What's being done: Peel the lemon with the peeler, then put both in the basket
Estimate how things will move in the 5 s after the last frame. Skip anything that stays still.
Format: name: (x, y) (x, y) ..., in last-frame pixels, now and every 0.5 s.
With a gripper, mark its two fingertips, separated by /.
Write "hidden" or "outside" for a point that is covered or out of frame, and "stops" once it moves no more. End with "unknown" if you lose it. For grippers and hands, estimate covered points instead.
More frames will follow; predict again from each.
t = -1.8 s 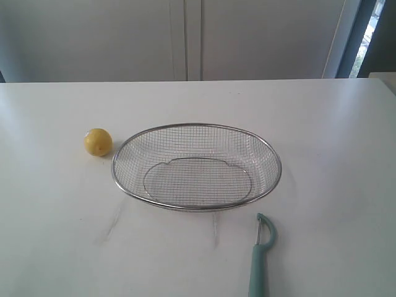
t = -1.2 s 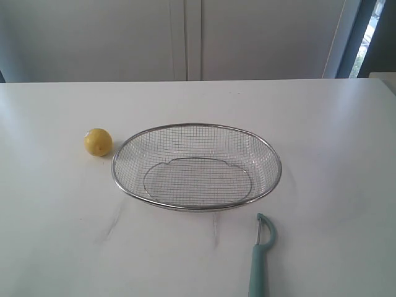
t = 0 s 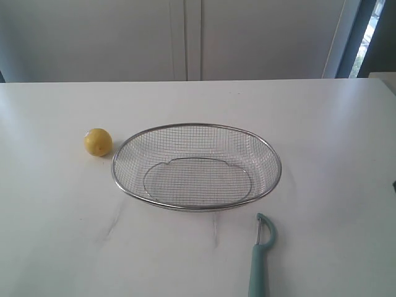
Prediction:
robot's right gripper: outside (352, 184)/(352, 183) (233, 178)/(234, 178) (247, 189)/(247, 189) (260, 202)/(260, 202) (246, 247)/(252, 248) (243, 268)/(275, 274) (240, 267)/(271, 275) (241, 263)/(272, 270) (239, 268)/(269, 274) (240, 267)/(271, 274)

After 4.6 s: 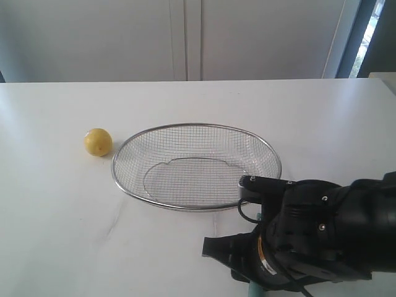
teal peeler: (261, 258) (261, 258) (261, 258) (261, 258) (270, 257) (282, 256) (333, 205) (354, 148) (341, 125) (298, 132) (298, 126)
robot's right gripper: (239, 268)/(269, 274) (241, 267)/(271, 273) (239, 266)/(269, 272) (238, 271)/(268, 278) (246, 279)/(267, 284) (269, 272)/(289, 277) (319, 221)/(342, 217) (384, 150)/outside (310, 165)/(326, 158) (298, 154)/(311, 147) (298, 149)/(311, 142)

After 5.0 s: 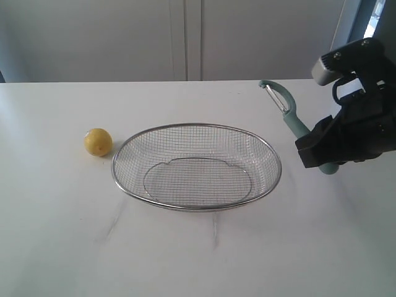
robot's left gripper: outside outside outside outside outside outside outside outside (20, 111)/(23, 111) (87, 114)/(89, 113) (87, 116)/(103, 111)

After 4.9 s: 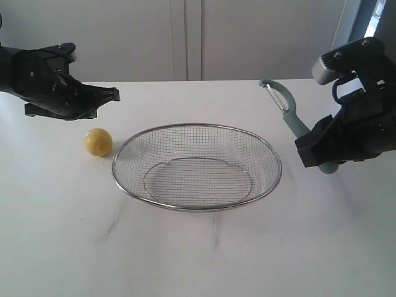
yellow lemon: (98, 142) (98, 142) (98, 142) (98, 142) (96, 139) (81, 123) (55, 120) (82, 145) (116, 158) (119, 156) (120, 155)
teal peeler: (298, 126) (298, 126) (298, 126) (298, 126) (298, 126) (298, 126) (298, 126) (298, 126) (300, 120) (303, 109) (306, 112)
robot's left gripper: (93, 116)/(96, 115) (77, 132)/(113, 117) (79, 141)/(116, 120) (84, 151)/(120, 131) (91, 152)/(117, 137) (72, 113)/(104, 114) (39, 112)/(74, 124) (84, 135)/(113, 162) (113, 149)/(140, 182) (115, 146)/(143, 177) (116, 146)/(144, 177)
robot's right gripper: (298, 149)/(311, 142) (298, 149)/(311, 142) (298, 148)/(311, 141) (298, 148)/(311, 141) (298, 148)/(311, 141) (298, 148)/(311, 141) (298, 148)/(311, 141) (298, 148)/(311, 141) (298, 148)/(311, 141) (301, 133)/(315, 126) (300, 130)/(315, 128)

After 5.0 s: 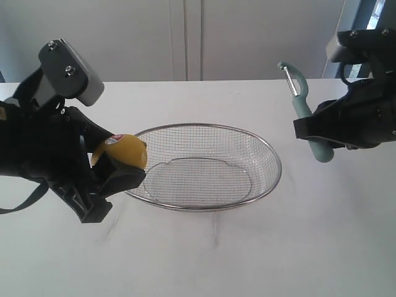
yellow lemon: (120, 155) (121, 153) (121, 152) (121, 151) (121, 149) (122, 146) (122, 143) (123, 141) (124, 142) stops
teal peeler: (306, 113) (280, 158) (245, 173) (220, 182) (186, 196) (172, 200) (159, 203) (148, 206) (149, 204) (151, 203) (157, 192)
robot's left gripper: (116, 146)/(144, 177) (117, 140)/(144, 173) (117, 140)/(144, 173) (117, 140)/(144, 173) (117, 137)/(144, 170) (118, 136)/(147, 168) (118, 135)/(147, 167) (121, 128)/(148, 162) stops
robot's right gripper: (299, 132)/(314, 130) (272, 185)/(285, 184) (238, 191)/(249, 193) (214, 191)/(225, 195) (172, 216)/(184, 220) (140, 219)/(153, 224) (139, 219)/(152, 223) (137, 220)/(150, 225) (139, 218)/(152, 223) stops

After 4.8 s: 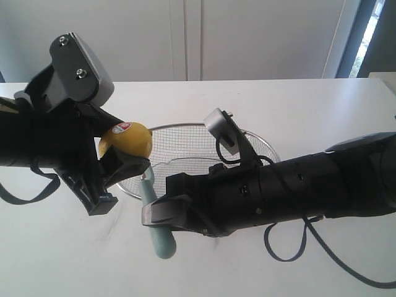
teal peeler: (152, 202) (164, 177) (175, 148) (217, 127) (196, 191) (171, 208) (150, 207) (153, 203) (159, 192) (167, 173) (170, 139)
robot's right gripper: (141, 217)/(154, 222) (152, 194)/(165, 199) (165, 169)/(178, 174) (199, 165)/(213, 162) (197, 219)/(211, 218) (154, 216)/(166, 220) (140, 222)/(152, 226) (144, 219)/(156, 223) (148, 212)/(160, 216) (157, 189)/(169, 193) (161, 159)/(173, 162)

